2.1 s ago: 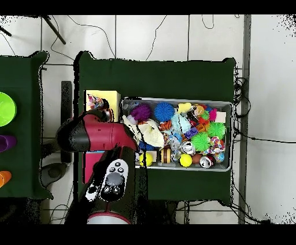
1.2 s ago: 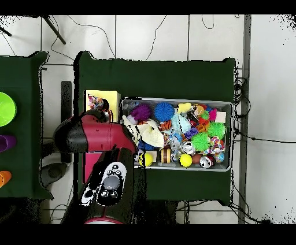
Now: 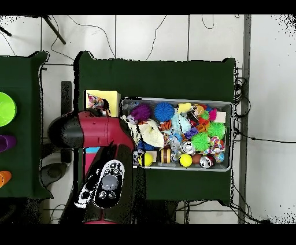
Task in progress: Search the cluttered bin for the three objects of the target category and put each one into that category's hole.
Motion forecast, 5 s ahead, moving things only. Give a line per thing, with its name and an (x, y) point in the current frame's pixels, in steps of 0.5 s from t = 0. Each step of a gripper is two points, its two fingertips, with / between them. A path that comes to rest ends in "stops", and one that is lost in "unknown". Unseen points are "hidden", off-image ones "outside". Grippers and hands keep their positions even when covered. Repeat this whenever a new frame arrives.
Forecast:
multicolored patterned cloth: (96, 102) (96, 102) (96, 102) (96, 102) (96, 101) (96, 101) (97, 101) (98, 102) (100, 104) (101, 105) (101, 106)
gripper: (103, 111)/(103, 111) (101, 108)/(101, 108) (99, 107)/(99, 107) (97, 106)/(97, 106) (97, 104)/(97, 104) (97, 104)/(97, 104) (97, 105)/(97, 105) (99, 103)/(99, 103) (101, 104)/(101, 104) (104, 108)/(104, 108) (106, 108)/(106, 108)

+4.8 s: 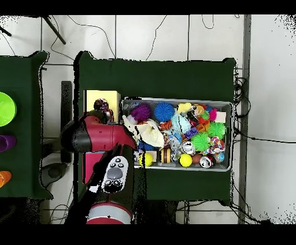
gripper: (106, 108)/(106, 108) (107, 107)/(107, 107) (107, 104)/(107, 104) (103, 104)/(103, 104) (99, 106)/(99, 106) (97, 114)/(97, 114) (98, 115)/(98, 115) (98, 112)/(98, 112) (103, 111)/(103, 111) (110, 107)/(110, 107) (120, 103)/(120, 103)

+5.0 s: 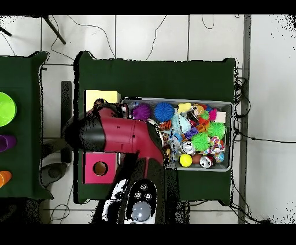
gripper: (119, 104)/(119, 104) (130, 102)/(130, 102) (138, 105)/(138, 105) (146, 110)/(146, 110) (151, 115)/(151, 115) (151, 118)/(151, 118) (151, 119)/(151, 119) (153, 119)/(153, 119) (156, 120)/(156, 120) (156, 120)/(157, 120) (152, 121)/(161, 120)

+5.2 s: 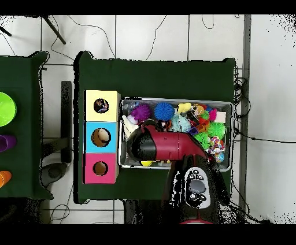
gripper: (152, 122)/(162, 120) (153, 122)/(162, 120) (158, 123)/(167, 121) (159, 123)/(168, 121) (163, 120)/(173, 119) (169, 118)/(179, 117) (173, 118)/(182, 117) (176, 116)/(185, 115) (184, 115)/(194, 114) (196, 110)/(206, 108) (199, 107)/(209, 105)

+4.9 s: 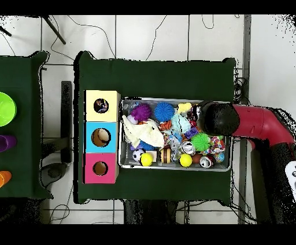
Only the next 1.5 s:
gripper: (199, 107)/(209, 105) (200, 109)/(209, 107) (208, 112)/(218, 111) (213, 116)/(222, 115)

